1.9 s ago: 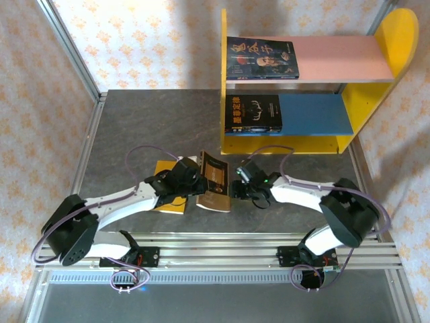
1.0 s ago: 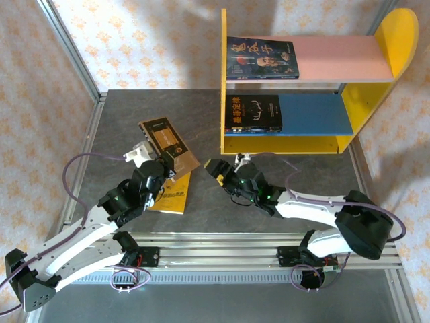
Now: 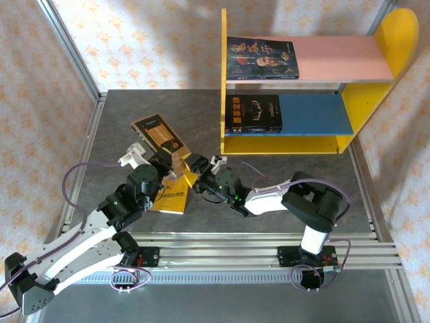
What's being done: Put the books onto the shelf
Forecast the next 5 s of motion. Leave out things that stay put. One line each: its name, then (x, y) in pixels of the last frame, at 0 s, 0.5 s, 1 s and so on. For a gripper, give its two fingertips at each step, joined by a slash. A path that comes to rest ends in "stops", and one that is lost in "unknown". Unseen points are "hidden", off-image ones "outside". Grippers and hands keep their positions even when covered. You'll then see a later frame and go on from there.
brown book with dark green cover panel: (163, 147) (161, 147) (162, 146) (198, 161) (228, 163) (229, 159) (226, 150) (226, 151) (224, 153) (223, 144) (222, 146)
robot's left gripper: (163, 151)/(165, 149) (161, 152)/(163, 151) (157, 155)/(161, 150) (149, 152)/(158, 143) (168, 158)/(181, 153) (188, 164)/(198, 161) (196, 165)/(204, 160) (201, 159)/(204, 155) (199, 153)/(200, 152) (199, 147)/(199, 146) (199, 147)/(199, 145)
robot's right gripper: (183, 158)/(186, 172) (181, 158)/(181, 164) (183, 158)/(182, 160) (214, 165)/(215, 166) (245, 164)/(247, 164) (248, 159)/(249, 160) (245, 152)/(246, 153) (245, 154)/(246, 155) (247, 158)/(249, 161) (243, 159)/(246, 164) (244, 157)/(245, 159)

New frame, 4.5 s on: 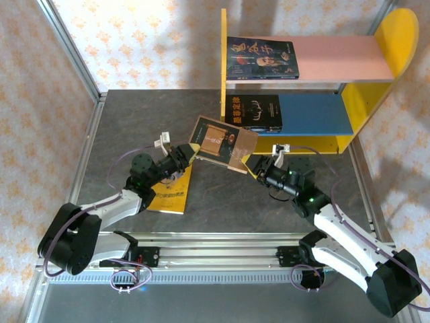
brown book with dark green cover panel: (223, 144) (222, 146) (222, 148) (220, 145) (218, 134) (234, 85) (270, 31) (277, 29) (267, 45) (264, 52) (264, 54)
robot's left gripper: (199, 147)/(199, 146) (199, 147)/(199, 145) (192, 149)/(193, 147) (170, 154)/(179, 147) (153, 161)/(166, 154) (149, 163)/(163, 157) (133, 148)/(151, 142) (136, 148)/(155, 145) stops
robot's right gripper: (243, 159)/(246, 164) (244, 157)/(245, 159) (243, 154)/(243, 155) (246, 159)/(247, 160) (244, 150)/(245, 150) (271, 92)/(271, 92) (303, 37)/(304, 38) (305, 44)/(305, 45) (294, 56)/(295, 57) (291, 60)/(292, 63) (290, 55)/(298, 61)

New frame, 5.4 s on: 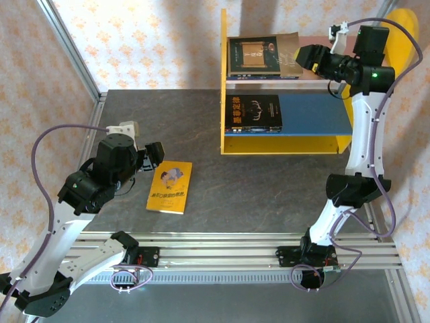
yellow book: (169, 187) (169, 187) (169, 187) (169, 187) (169, 187) (169, 187) (169, 187) (169, 187) (169, 187) (175, 186) (190, 182)
robot's left gripper: (139, 148)/(158, 146) (139, 149)/(158, 146) (139, 149)/(158, 146) (139, 150)/(158, 146) (140, 150)/(159, 147) (140, 150)/(159, 147) (140, 151)/(158, 149) (138, 159)/(157, 155) (146, 182)/(163, 179) (159, 186)/(175, 184) (184, 186)/(199, 185)
robot's right gripper: (295, 56)/(305, 61) (296, 62)/(300, 64) (295, 62)/(299, 64) (293, 62)/(297, 64) (291, 61)/(296, 63) (291, 60)/(296, 63) (288, 59)/(297, 62) (305, 69)/(317, 73) (288, 143)/(300, 146) (260, 188)/(271, 191) (258, 187)/(270, 190)

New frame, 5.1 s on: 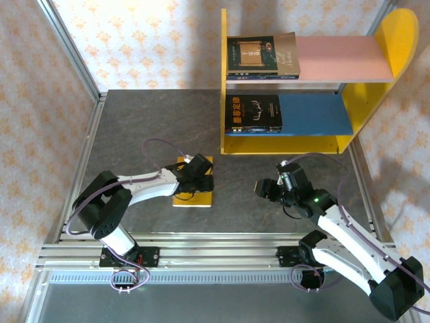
yellow book: (193, 181) (213, 186) (213, 186) (213, 186) (211, 186) (207, 185) (203, 187) (198, 191) stops
robot's left gripper: (195, 185)/(209, 184) (210, 187)/(224, 186) (185, 188)/(199, 184) (184, 187)/(198, 183) (182, 190)/(196, 187) (182, 194)/(196, 191) (182, 195)/(196, 192) (182, 192)/(195, 188) (182, 189)/(192, 187) stops
robot's right gripper: (258, 187)/(270, 190) (253, 187)/(267, 189) (231, 184)/(245, 182) (222, 183)/(237, 180) (213, 186)/(229, 182) (217, 182)/(224, 181) (217, 184)/(221, 183) (212, 188)/(215, 188) (210, 190)/(213, 189) (208, 191)/(211, 191) (206, 193)/(213, 192)

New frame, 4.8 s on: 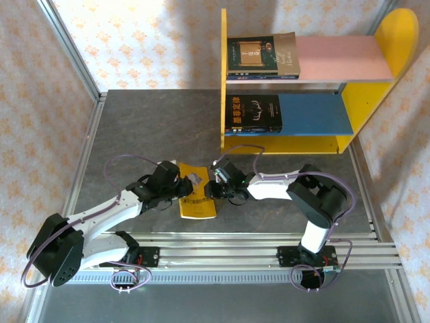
yellow book: (196, 192) (197, 192) (193, 185) (174, 151) (178, 141) (184, 135) (188, 138) (195, 141) (214, 146) (218, 141) (223, 136)
robot's left gripper: (184, 188)/(191, 186) (186, 187)/(189, 186) (185, 180)/(187, 180) (166, 150)/(168, 149) (169, 142)/(171, 141) (174, 137)/(176, 136) (180, 141)/(182, 141) (176, 144)/(182, 140) (156, 138)/(168, 131) (164, 145)/(179, 140) (171, 145)/(186, 142)
robot's right gripper: (206, 192)/(210, 192) (212, 192)/(223, 191) (222, 185)/(238, 184) (216, 170)/(230, 174) (207, 153)/(216, 162) (205, 152)/(210, 163) (207, 153)/(208, 159) (214, 153)/(215, 154) (234, 152)/(235, 153) (248, 133)/(249, 134) (254, 134)/(255, 134)

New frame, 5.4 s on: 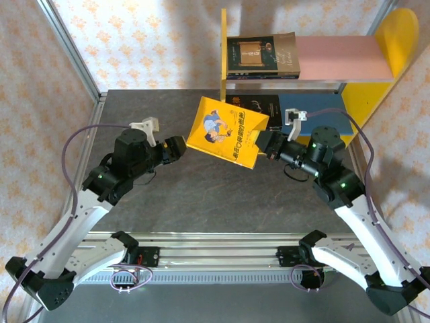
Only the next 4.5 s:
yellow book: (227, 132) (221, 138) (220, 137) (221, 136) (221, 135) (219, 129) (219, 126) (214, 121) (213, 118) (217, 118)
robot's left gripper: (169, 145)/(184, 141) (172, 141)/(186, 137) (186, 142)/(198, 139) (187, 138)/(194, 135) (186, 136)/(189, 134) (188, 136)/(194, 132) (191, 130)/(193, 128) (185, 126)/(186, 126) (188, 123)/(188, 122) (196, 125)/(196, 124)
robot's right gripper: (253, 133)/(254, 133) (244, 137)/(245, 137) (242, 134)/(243, 134) (245, 134)/(246, 135) (246, 134)/(247, 134) (245, 130)/(245, 131) (245, 128)/(246, 129) (238, 134)/(240, 137) (240, 132)/(244, 138) (247, 136)/(248, 138)

